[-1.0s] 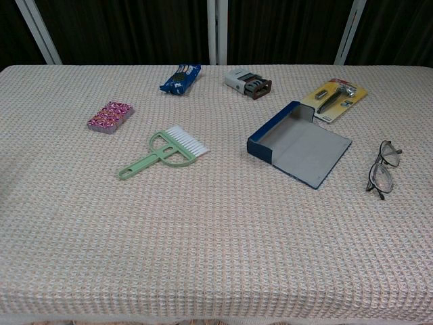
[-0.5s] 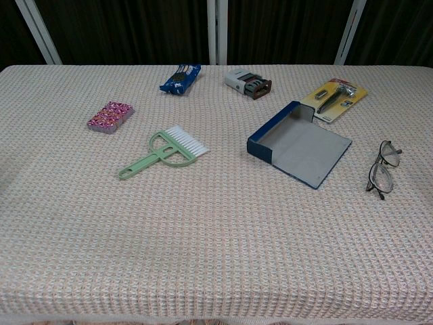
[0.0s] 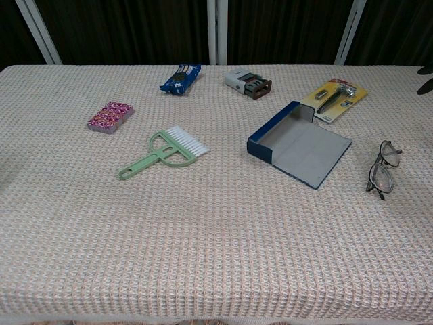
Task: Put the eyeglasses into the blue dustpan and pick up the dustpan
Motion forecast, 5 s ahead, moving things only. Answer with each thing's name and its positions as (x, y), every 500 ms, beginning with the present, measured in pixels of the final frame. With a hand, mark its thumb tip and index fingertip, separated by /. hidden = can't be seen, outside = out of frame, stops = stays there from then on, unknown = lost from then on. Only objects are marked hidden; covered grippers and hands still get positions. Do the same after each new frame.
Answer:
thin-framed eyeglasses: (383, 169) (383, 169) (383, 169) (383, 169) (382, 170) (378, 169) (373, 166) (319, 145) (293, 139) (290, 135) (285, 133)
right robot hand: (432, 125)/(417, 93) (424, 157)/(384, 129) (398, 163)/(369, 142) (387, 164)/(364, 148) (382, 166)/(368, 155) (376, 162)/(374, 160) (372, 160)/(371, 158) (321, 141)/(321, 138) (293, 136)/(293, 133) (289, 133)/(289, 131) (290, 127)/(284, 123)

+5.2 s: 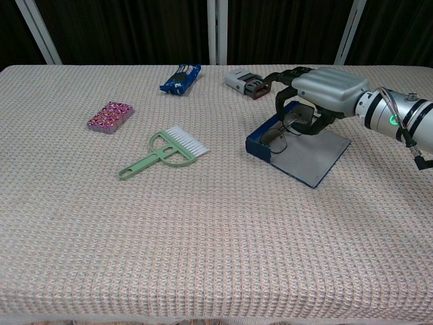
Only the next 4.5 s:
thin-framed eyeglasses: (283, 133) (283, 133) (283, 133) (280, 131) (275, 128) (278, 132) (300, 140) (308, 147) (296, 149) (294, 148)
blue folding case (dustpan): (296, 143) (296, 143) (296, 143) (293, 141) (287, 138) (283, 137) (302, 142) (310, 147) (297, 147) (294, 146)
right robot hand: (291, 125)/(281, 120) (321, 140)/(280, 91) (346, 166)/(297, 117) (334, 165)/(291, 124) (319, 159)/(293, 140) (305, 147)/(296, 138) (324, 141)/(318, 133) (328, 139)/(322, 131) (306, 140)/(289, 111) (300, 140)/(269, 81)

